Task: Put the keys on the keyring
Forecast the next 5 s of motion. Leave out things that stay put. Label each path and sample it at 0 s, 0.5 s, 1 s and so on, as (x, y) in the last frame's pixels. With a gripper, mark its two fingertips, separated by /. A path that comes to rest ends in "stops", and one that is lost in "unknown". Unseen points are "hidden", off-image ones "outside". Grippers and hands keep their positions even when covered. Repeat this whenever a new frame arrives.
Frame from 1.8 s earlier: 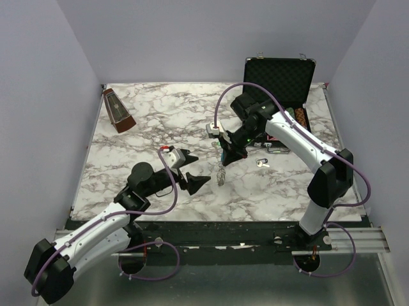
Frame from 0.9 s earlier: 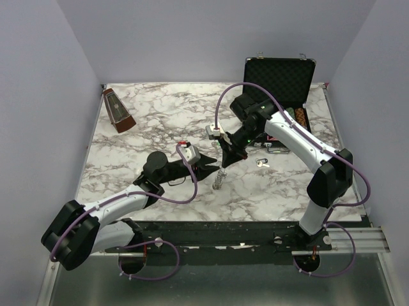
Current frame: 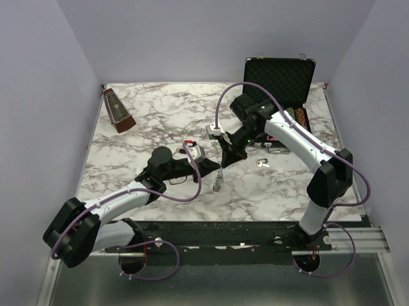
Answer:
metal keyring holder with wire loops and blue tag: (218, 180) (217, 179) (206, 186) (208, 187) (211, 186) (214, 185) (214, 189) (211, 196) (207, 202) stops
robot's left gripper: (220, 165)/(220, 165) (213, 168)/(213, 168) (208, 171)/(208, 171) (209, 172)/(209, 172) (210, 173)/(210, 173) (210, 172)/(210, 172) (210, 174)/(210, 174) (209, 183)/(209, 183) (208, 188)/(208, 188) stops
robot's right gripper: (222, 167)/(222, 167) (222, 170)/(220, 164) (221, 179)/(216, 173) (217, 176)/(213, 170) (215, 175)/(212, 170) (213, 173)/(213, 172) (213, 172)/(212, 171) (218, 172)/(215, 166) (220, 170)/(218, 164) stops

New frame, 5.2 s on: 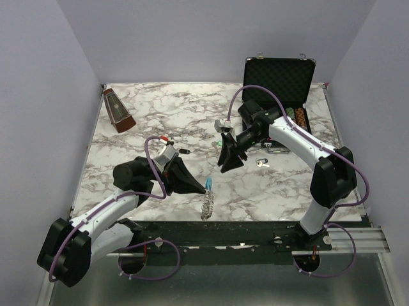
metal keyring holder with wire loops and blue tag: (207, 203) (204, 203) (199, 193) (197, 194) (196, 196) (195, 196) (193, 194) stops
robot's left gripper: (205, 190)/(205, 190) (204, 189)/(204, 189) (201, 182)/(201, 182) (192, 184)/(192, 184) stops
robot's right gripper: (221, 171)/(218, 165) (221, 172)/(218, 165) (243, 162)/(242, 153) (261, 160)/(263, 152) (257, 157)/(261, 152) (257, 159)/(261, 155) (257, 160)/(259, 158) (257, 160)/(259, 158) (257, 161)/(259, 159) (257, 160)/(260, 157) (259, 160)/(262, 157)

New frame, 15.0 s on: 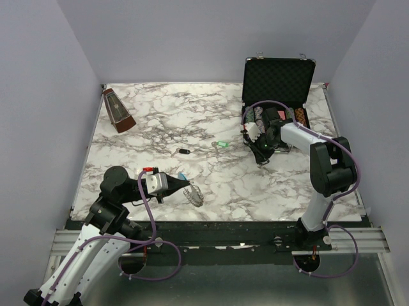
silver key with black tag: (263, 163) (265, 164) (257, 161) (247, 161) (247, 160) (247, 159) (247, 159) (247, 159) (247, 159) (247, 160) (243, 154)
robot's right gripper: (258, 162)/(260, 160) (259, 161)/(259, 161) (254, 160)/(254, 160) stops

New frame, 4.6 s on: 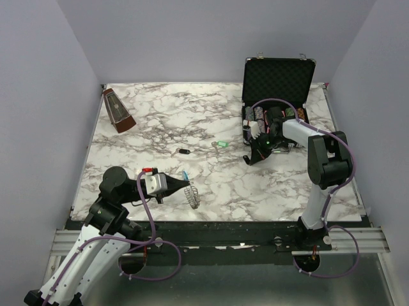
metal keyring holder with wire loops and blue tag: (192, 195) (193, 192) (195, 190) (195, 188) (196, 190) (197, 189) (198, 188) (198, 189) stops
silver key with black tag: (247, 160) (241, 151) (234, 147) (218, 169) (215, 180) (211, 178) (207, 178) (205, 181) (203, 181) stops
robot's left gripper: (190, 183)/(190, 183) (190, 183)/(190, 183) (192, 178)/(192, 178) stops
robot's right gripper: (252, 163)/(252, 163) (251, 155)/(251, 155) (239, 139)/(239, 139) (220, 164)/(220, 164) (216, 175)/(216, 175) (215, 174)/(215, 174) (206, 173)/(206, 173) (206, 176)/(206, 176) (204, 176)/(204, 176) stops

